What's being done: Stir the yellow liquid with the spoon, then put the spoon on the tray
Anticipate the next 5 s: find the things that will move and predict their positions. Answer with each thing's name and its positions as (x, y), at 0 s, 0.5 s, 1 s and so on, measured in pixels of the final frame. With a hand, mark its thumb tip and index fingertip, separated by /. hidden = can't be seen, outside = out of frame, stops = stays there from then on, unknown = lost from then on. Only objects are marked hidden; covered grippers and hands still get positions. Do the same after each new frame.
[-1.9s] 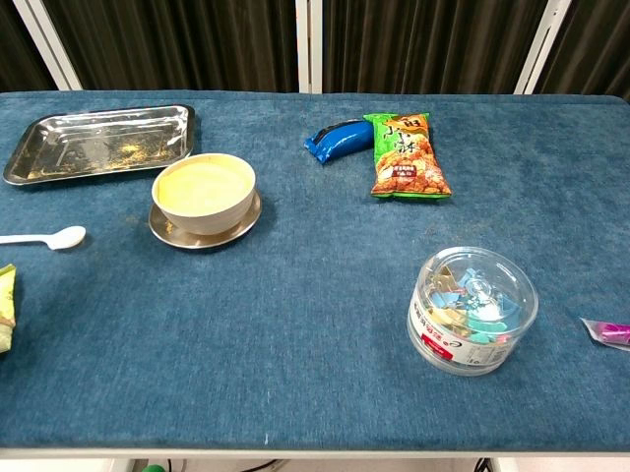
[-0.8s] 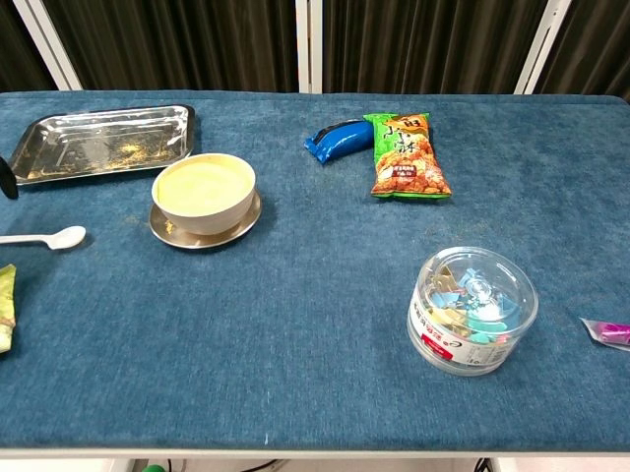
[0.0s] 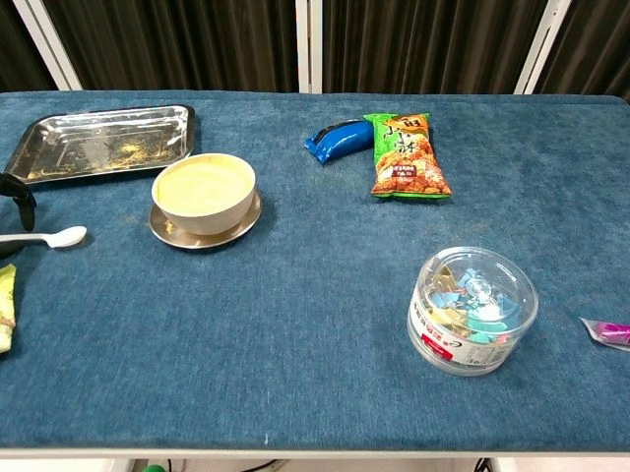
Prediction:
white plastic spoon: (44, 237) (43, 237) (37, 229) (83, 170) (157, 151) (185, 175) (186, 180) (186, 181) (186, 181) (191, 183) (201, 186)
left robot hand: (20, 245)/(29, 228) (21, 245)/(26, 232) (14, 232)/(21, 227) (60, 170)/(69, 162) (136, 149)/(145, 142) (157, 173)/(164, 161) (151, 178)/(162, 161) (166, 181)/(173, 166) (164, 183)/(169, 172) (173, 185)/(175, 175) (180, 187)/(186, 176)

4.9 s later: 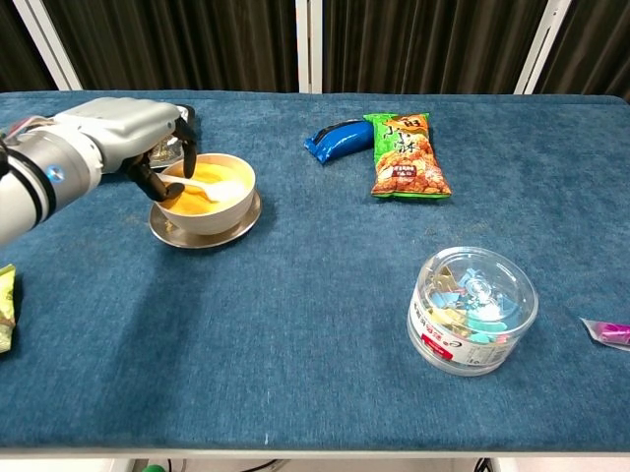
white plastic spoon: (201, 186) (201, 186) (201, 186) (195, 185) (174, 154) (184, 152) (186, 147) (170, 152) (170, 161) (178, 169) (162, 168)
left robot hand: (182, 187)/(188, 176) (170, 187)/(177, 175) (170, 185)/(174, 175) (167, 182)/(171, 174) (145, 144)/(152, 135) (153, 134)/(160, 124) (154, 128)/(160, 118) (146, 135)/(154, 125) (151, 147)/(160, 137) (156, 158)/(166, 148) (133, 156)/(141, 146)

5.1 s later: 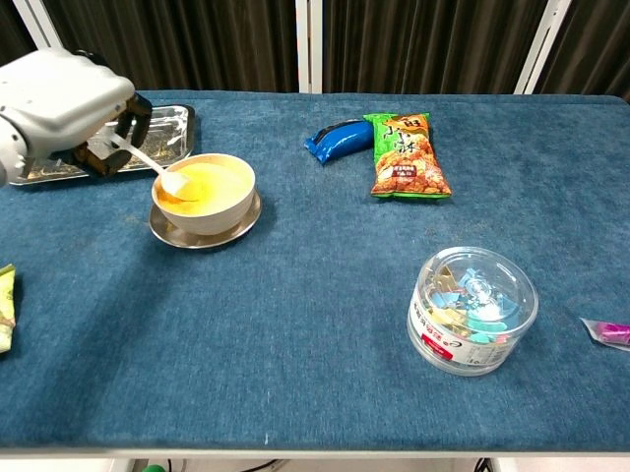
white plastic spoon: (159, 168) (148, 133) (144, 149) (171, 164) (178, 174) (147, 158) (145, 145) (147, 139) (157, 141) (169, 140) (131, 106)
left robot hand: (128, 154)/(136, 145) (119, 121)/(127, 111) (117, 129)/(129, 118) (153, 151)/(162, 142) (155, 161)/(164, 150) (121, 148)/(128, 139) (119, 136)/(126, 126) (122, 125)/(131, 115) (138, 123)/(149, 113) (150, 120)/(160, 111) (99, 98)/(101, 83)

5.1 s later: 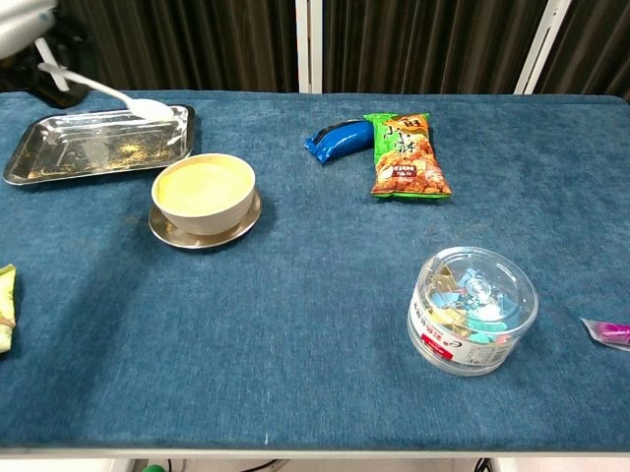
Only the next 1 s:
white plastic spoon: (117, 95) (75, 127) (94, 154)
left robot hand: (84, 91)/(83, 76) (44, 125)/(47, 114) (46, 158)/(62, 127)

